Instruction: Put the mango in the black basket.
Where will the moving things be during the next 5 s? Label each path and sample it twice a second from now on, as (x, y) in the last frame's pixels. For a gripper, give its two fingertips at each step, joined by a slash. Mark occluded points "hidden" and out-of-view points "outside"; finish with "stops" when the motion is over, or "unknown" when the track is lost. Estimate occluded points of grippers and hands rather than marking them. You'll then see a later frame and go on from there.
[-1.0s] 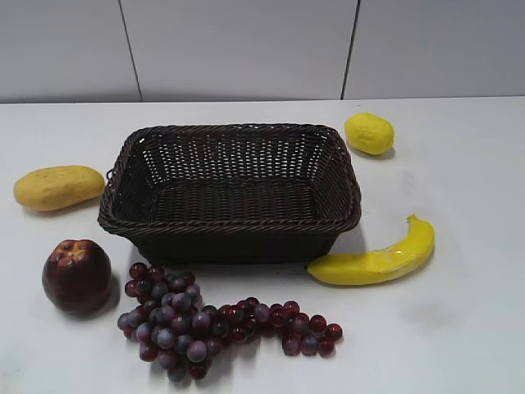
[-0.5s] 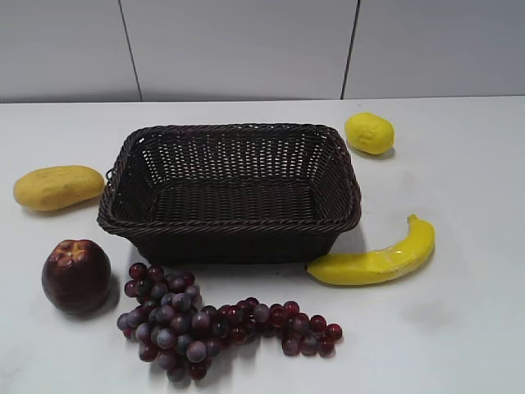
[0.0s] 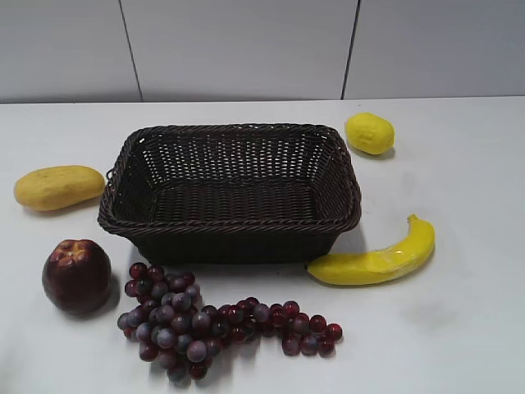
orange-yellow mango: (59, 188) (59, 188) (59, 188) (58, 189) (54, 186) (42, 104) (176, 58) (232, 155) (241, 198) stops
robot's left gripper: outside outside outside/(9, 106) (75, 154)/(73, 185) (82, 181)/(78, 209) (63, 88)/(65, 121) (210, 45)/(211, 84) (257, 160)/(257, 192) (255, 174)/(257, 212) (153, 33)/(173, 73) outside

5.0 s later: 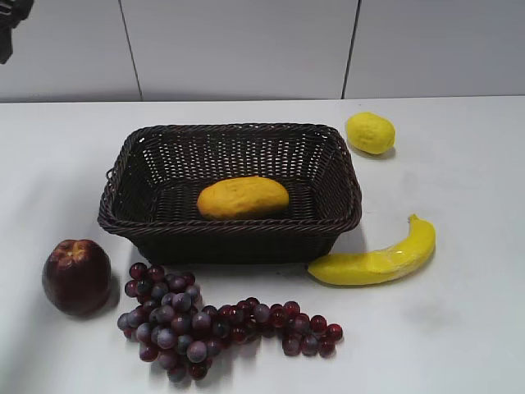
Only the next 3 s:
robot's left gripper: outside/(6, 59) outside outside outside stops

